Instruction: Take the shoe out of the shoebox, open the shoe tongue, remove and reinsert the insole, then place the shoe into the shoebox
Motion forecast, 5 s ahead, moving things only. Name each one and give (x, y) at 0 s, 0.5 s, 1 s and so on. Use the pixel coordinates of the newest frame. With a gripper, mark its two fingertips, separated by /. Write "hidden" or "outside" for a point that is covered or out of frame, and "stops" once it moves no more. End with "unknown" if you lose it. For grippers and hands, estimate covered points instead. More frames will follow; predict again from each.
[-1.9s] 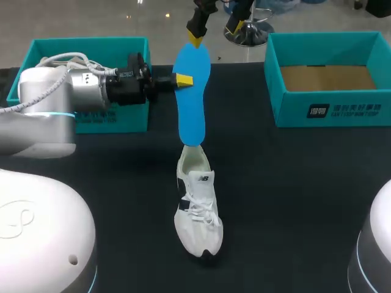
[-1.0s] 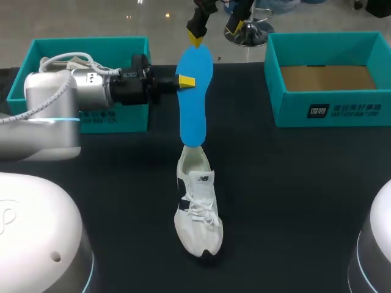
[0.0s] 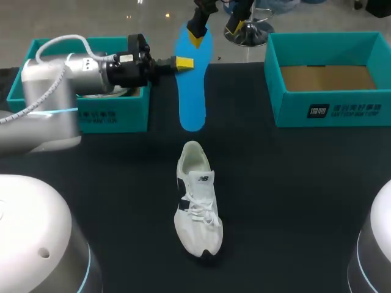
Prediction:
blue and black insole: (193, 73) (187, 73) (181, 74) (176, 74) (173, 76) (170, 78) (170, 83) (170, 84) (168, 88) (169, 87) (172, 81)
robot's left gripper: (193, 66)/(193, 65) (179, 68)/(179, 68) (177, 72)/(176, 74) (176, 77)/(175, 79) (175, 79)/(175, 81) (167, 80)/(166, 83) (169, 83)/(169, 85) (169, 81)/(169, 84) (162, 88)/(162, 90) (173, 87)/(173, 89) (172, 83)/(172, 84)

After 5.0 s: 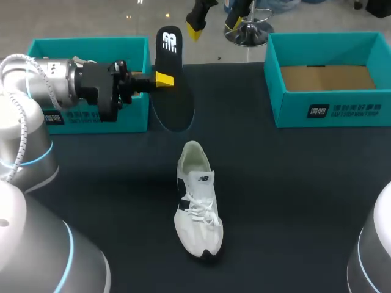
blue and black insole: (172, 81) (172, 81) (172, 81) (172, 81) (172, 81) (172, 81) (172, 81) (183, 80) (194, 78) stops
robot's left gripper: (172, 83)/(172, 84) (172, 82)/(172, 84) (172, 83)/(172, 84) (172, 82)/(172, 84) (172, 82)/(172, 84) (172, 82)/(172, 84) (172, 82)/(172, 84) (172, 82)/(172, 88) (146, 77)/(142, 110) (146, 72)/(141, 108) (137, 89)/(127, 126)
robot's right gripper: (195, 38)/(227, 28) (207, 45)/(235, 51) (204, 55)/(221, 70) (193, 64)/(205, 80) (174, 68)/(188, 85) (173, 78)/(182, 90) (177, 85)/(178, 85) (185, 83)/(186, 84) (200, 83)/(201, 83) stops

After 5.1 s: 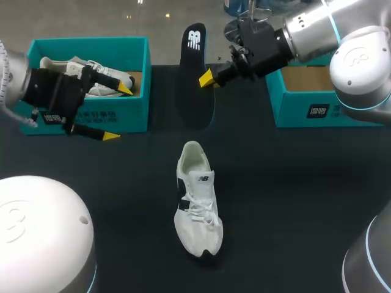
blue and black insole: (195, 79) (195, 79) (195, 79) (195, 79) (199, 79) (197, 98) (195, 109) (195, 109) (192, 123) (194, 135) (195, 146)
robot's left gripper: (130, 95)/(119, 132) (118, 107)/(109, 140) (114, 110)/(108, 137) (107, 118)/(97, 142) (105, 121)/(97, 146) stops
robot's right gripper: (200, 84)/(201, 84) (200, 84)/(201, 84) (200, 84)/(201, 84) (200, 84)/(201, 84) (203, 83)/(203, 83) (202, 102)/(203, 103) (200, 113)/(200, 114) (200, 115)/(200, 115) (197, 129)/(198, 129) (201, 136)/(202, 137) (198, 155)/(198, 155)

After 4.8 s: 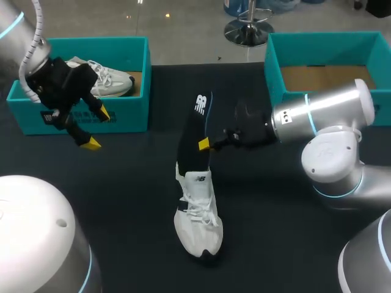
blue and black insole: (194, 142) (196, 153) (195, 151) (193, 144) (192, 151) (192, 161) (192, 164) (192, 164) (192, 167) (192, 179) (192, 179)
robot's right gripper: (199, 147)/(200, 148) (197, 164)/(198, 164) (201, 151)/(202, 151) (198, 147)/(199, 147) (195, 161)/(196, 161) (196, 174)/(196, 174) (189, 163)/(201, 164) (189, 158)/(198, 158) (194, 164)/(195, 164) (192, 178)/(192, 178) (190, 161)/(197, 161)

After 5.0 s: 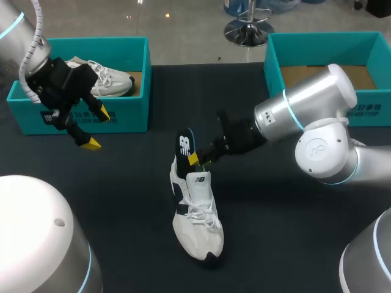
blue and black insole: (192, 179) (193, 187) (194, 193) (194, 193) (195, 203) stops
robot's right gripper: (189, 162)/(197, 163) (191, 167)/(191, 167) (189, 170)/(196, 171) (191, 161)/(195, 161) (192, 173)/(194, 174) (190, 161)/(195, 161) (192, 172)/(192, 172) (191, 163)/(199, 163) (185, 148)/(209, 155) (179, 147)/(211, 153) (181, 152)/(199, 153)

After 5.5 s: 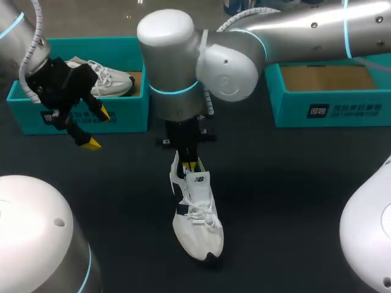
robot's right gripper: (189, 168)/(189, 168) (192, 174)/(192, 174) (190, 179)/(190, 179) (195, 167)/(195, 167) (189, 183)/(189, 183) (184, 186)/(192, 186) (172, 185)/(204, 184) (173, 180)/(206, 178) (184, 166)/(215, 163) (192, 190)/(196, 189) (191, 186)/(191, 186)

